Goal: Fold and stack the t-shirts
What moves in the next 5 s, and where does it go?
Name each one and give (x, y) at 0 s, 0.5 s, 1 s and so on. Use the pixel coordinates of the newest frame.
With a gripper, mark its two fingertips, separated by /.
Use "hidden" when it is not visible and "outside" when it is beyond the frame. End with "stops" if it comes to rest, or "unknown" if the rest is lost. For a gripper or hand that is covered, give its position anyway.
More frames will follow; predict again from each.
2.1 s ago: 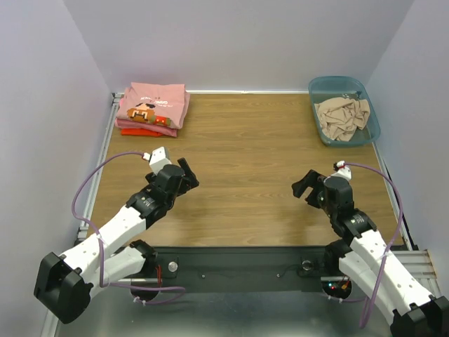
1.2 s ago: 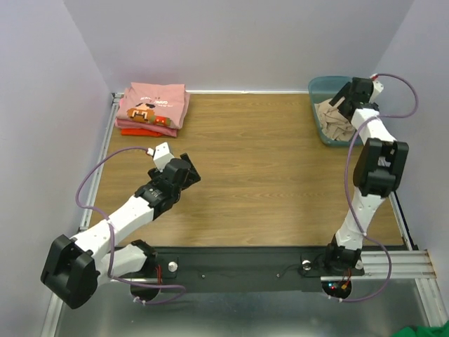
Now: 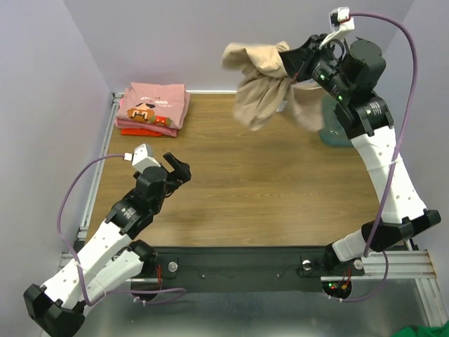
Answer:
beige t-shirt: (274, 86) (242, 181) (241, 187) (242, 187) (237, 172) (229, 161) (225, 165) (235, 160) (235, 181) (231, 188) (230, 184)
robot's left gripper: (167, 176)/(188, 165) (160, 186)/(178, 171) (177, 197)/(196, 184) (199, 183)/(199, 183) (187, 155)/(187, 155) (118, 120)/(118, 120) (119, 114)/(119, 114) (120, 134)/(120, 134) (98, 136)/(98, 136) (152, 148)/(158, 142) (160, 168)/(178, 153)
robot's right gripper: (281, 54)/(282, 54) (302, 153)/(324, 164) (285, 182)/(306, 190) (280, 190)/(294, 195) (289, 160)/(289, 160) (346, 102)/(346, 102) (348, 103)/(348, 103) (353, 130)/(353, 130) (379, 132)/(379, 132) (302, 146)/(315, 153) (293, 164)/(314, 174)

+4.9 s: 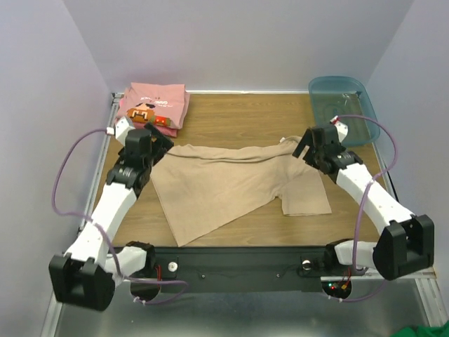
beige t-shirt: (230, 184) (230, 184) (232, 180) (234, 176) (234, 176) (234, 176) (234, 176) (234, 175) (234, 174) (233, 172) (259, 163)
robot's left gripper: (152, 157)/(170, 140) (174, 194)/(193, 182) (182, 172)/(201, 162) (175, 179)/(195, 168) (162, 215)/(180, 198) (174, 211)/(174, 211) (175, 206)/(175, 206) (176, 201)/(176, 201) (176, 200)/(176, 200) (173, 190)/(173, 190) (149, 134)/(149, 134)
robot's right gripper: (298, 152)/(319, 163) (290, 187)/(310, 198) (291, 189)/(310, 201) (290, 186)/(309, 198) (291, 186)/(309, 198) (293, 185)/(311, 198) (302, 187)/(320, 201) (311, 198)/(329, 212) (319, 204)/(321, 206) (322, 178)/(322, 178) (374, 113)/(374, 113)

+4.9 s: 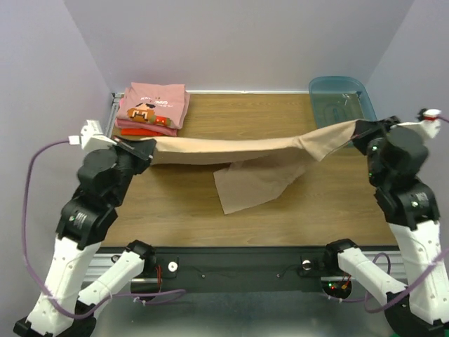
beige t-shirt: (256, 163) (277, 163) (270, 198) (248, 206) (247, 195) (244, 195) (243, 196) (243, 197) (243, 197) (245, 194) (248, 192)
robot's left gripper: (154, 140)/(154, 140) (108, 128)/(108, 128) (131, 117)/(131, 117) (177, 144)/(177, 144) (185, 138)/(185, 138) (173, 131)/(173, 131) (173, 131)/(173, 131) (170, 148)/(173, 146) (153, 147)/(171, 134) (178, 150)/(196, 140) (170, 153)/(187, 142)
robot's right gripper: (363, 120)/(363, 121) outside (435, 79)/(435, 79) (326, 121)/(326, 121) (316, 120)/(316, 120) (319, 139)/(320, 139) (314, 164)/(314, 165) (310, 183)/(312, 184) (304, 170)/(324, 183) (289, 151)/(308, 162) (295, 146)/(314, 155)

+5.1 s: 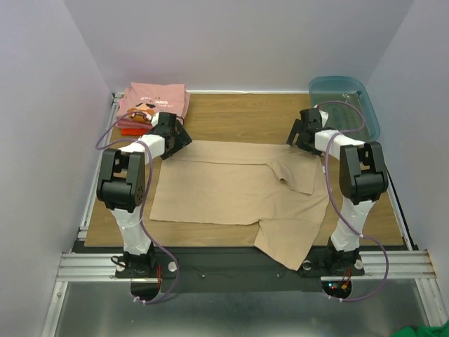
beige t-shirt: (248, 191) (253, 188) (253, 187) (253, 187) (253, 187) (253, 187) (253, 187) (253, 187) (252, 186) (252, 184) (251, 182)
robot's left gripper: (171, 154)/(188, 143) (170, 159)/(187, 147) (170, 165)/(189, 153) (172, 220)/(190, 204) (172, 223)/(190, 207) (178, 217)/(181, 214) (180, 215)/(180, 215) (180, 215)/(180, 215) (180, 214)/(180, 214) (180, 213)/(180, 213) (182, 208)/(182, 208)
robot's right gripper: (294, 143)/(314, 151) (290, 135)/(310, 139) (291, 125)/(313, 130) (292, 158)/(313, 165) (295, 157)/(316, 166) (298, 160)/(319, 170) (291, 180)/(312, 189) (282, 231)/(306, 236) (282, 241)/(304, 244) (291, 240)/(293, 240) (292, 220)/(292, 220)

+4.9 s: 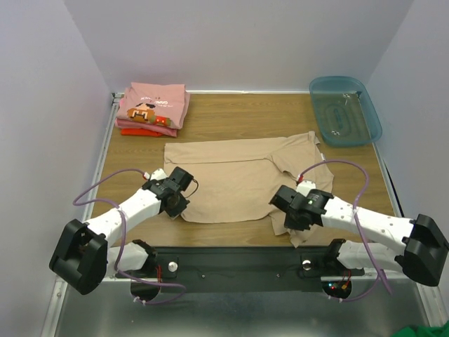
beige t-shirt: (252, 183) (249, 175) (246, 167) (246, 163) (246, 162) (246, 162) (246, 162) (243, 162) (242, 162) (240, 159) (233, 162)
robot's left gripper: (181, 210)/(181, 210) (179, 200)/(179, 200) (177, 183)/(177, 183) (176, 167)/(176, 167) (163, 162)/(181, 149) (174, 165)/(193, 152) (181, 176)/(200, 165) (176, 174)/(194, 163) (175, 175)/(194, 164) (179, 181)/(198, 169) (236, 210)/(255, 201)
robot's right gripper: (293, 225)/(293, 225) (296, 193)/(296, 193) (292, 166)/(292, 166) (296, 154)/(296, 154) (281, 140)/(299, 140) (282, 151)/(305, 152) (286, 158)/(308, 159) (291, 141)/(312, 142) (286, 133)/(309, 136) (270, 160)/(290, 163) (242, 121)/(259, 117)

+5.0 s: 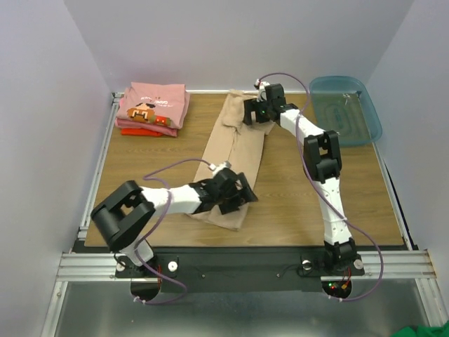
beige t-shirt: (233, 162) (235, 166) (236, 167) (236, 167) (236, 167) (236, 167) (236, 166) (236, 160) (236, 153) (236, 144) (236, 140)
robot's left gripper: (237, 210)/(256, 201) (258, 217)/(281, 211) (225, 217)/(249, 211) (187, 234)/(209, 226) (206, 238)/(208, 237) (208, 237)/(208, 237) (208, 237)/(208, 237) (211, 231)/(211, 231) (213, 195)/(213, 195) (209, 163)/(209, 163) (212, 146)/(212, 146)
robot's right gripper: (242, 121)/(259, 117) (231, 116)/(245, 113) (254, 94)/(274, 95) (262, 184)/(283, 188) (262, 214)/(284, 216) (264, 233)/(280, 235) (265, 236)/(269, 237) (264, 229)/(264, 229) (262, 189)/(262, 189) (262, 156)/(262, 156) (263, 144)/(263, 144)

